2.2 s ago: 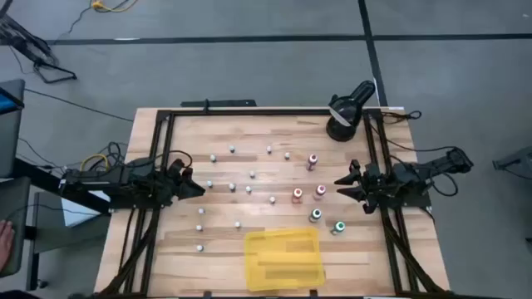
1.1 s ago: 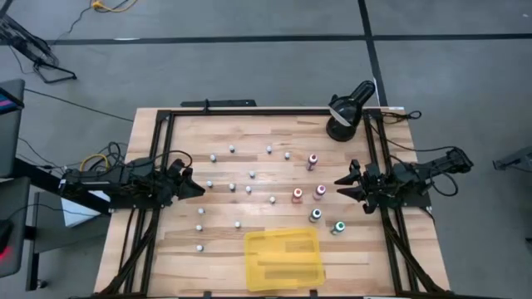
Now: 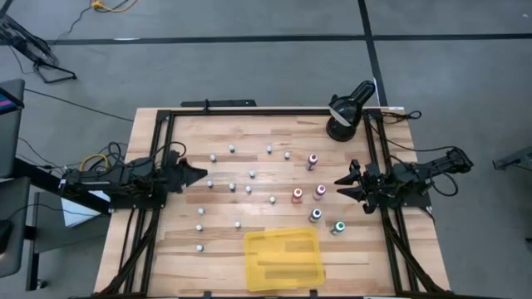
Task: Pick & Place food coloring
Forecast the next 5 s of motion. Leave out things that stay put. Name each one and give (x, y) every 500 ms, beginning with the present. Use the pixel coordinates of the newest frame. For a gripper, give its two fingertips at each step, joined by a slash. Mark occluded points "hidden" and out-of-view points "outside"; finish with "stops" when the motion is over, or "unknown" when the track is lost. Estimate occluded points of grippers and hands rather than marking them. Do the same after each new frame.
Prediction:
robot's left gripper: (207, 172)/(207, 174) (208, 165)/(209, 170) (226, 166)/(227, 170) (232, 161)/(232, 166) (230, 152)/(232, 156) (207, 152)/(212, 159) (208, 152)/(213, 160) (213, 154)/(217, 162) stops

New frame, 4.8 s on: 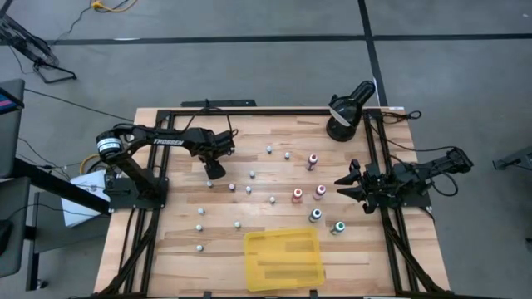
small white-capped food coloring bottle: hidden hidden hidden hidden hidden (214, 179) (219, 207) hidden hidden hidden hidden
robot's left gripper: (210, 155)/(214, 164) (213, 155)/(216, 163) (213, 160)/(214, 162) (216, 161)/(217, 164) (216, 160)/(218, 163) (215, 175)/(215, 179) (222, 211)/(221, 215) (249, 223)/(247, 227) (260, 239)/(260, 244) (260, 243)/(259, 247) (261, 244)/(258, 247)

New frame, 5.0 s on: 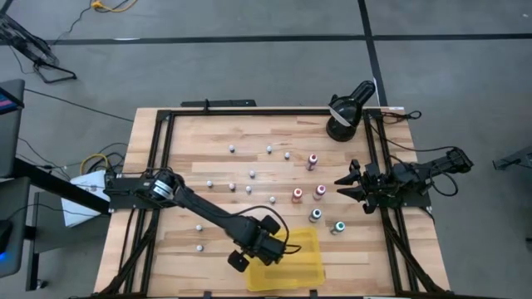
robot's left gripper: (261, 244)/(258, 247) (261, 243)/(258, 246) (262, 240)/(258, 244) (262, 240)/(258, 245) (263, 237)/(259, 243) (262, 218)/(259, 225) (241, 206)/(239, 212) (214, 187)/(214, 194) (208, 180)/(207, 186) stops

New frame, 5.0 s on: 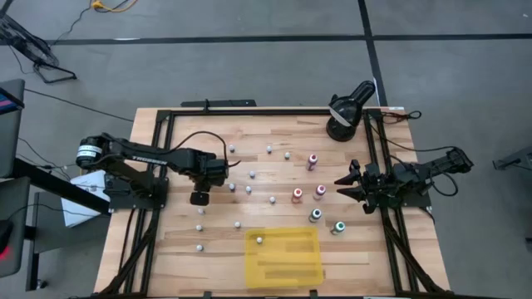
robot's left gripper: (210, 181)/(209, 186) (213, 183)/(212, 188) (214, 185)/(213, 188) (217, 181)/(217, 184) (216, 186)/(215, 189) (231, 202)/(230, 205) (260, 237)/(258, 241) (265, 252)/(263, 255) stops

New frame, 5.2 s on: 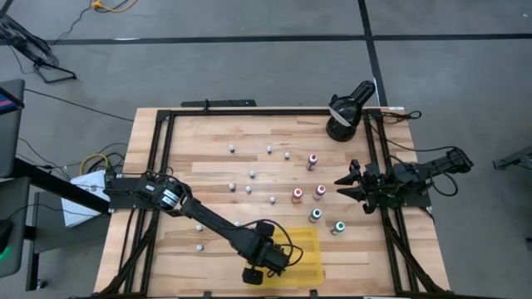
robot's left gripper: (263, 253)/(262, 257) (264, 252)/(262, 259) (268, 250)/(266, 258) (266, 241)/(264, 248) (262, 225)/(260, 232) (240, 212)/(239, 219) (211, 204)/(208, 210) (204, 203)/(199, 208) (208, 197)/(203, 202) (206, 197)/(201, 202) (202, 203)/(198, 207)

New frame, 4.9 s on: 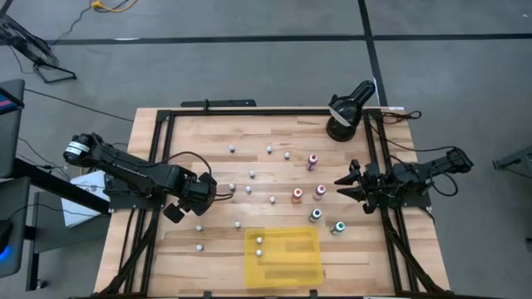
robot's left gripper: (202, 202)/(197, 206) (203, 208)/(198, 212) (207, 211)/(202, 215) (206, 211)/(201, 216) (205, 211)/(200, 216) (204, 212)/(202, 214) (217, 207)/(215, 209) (236, 205)/(235, 208) (265, 226)/(263, 229) (273, 239)/(271, 242) (272, 242)/(270, 245)

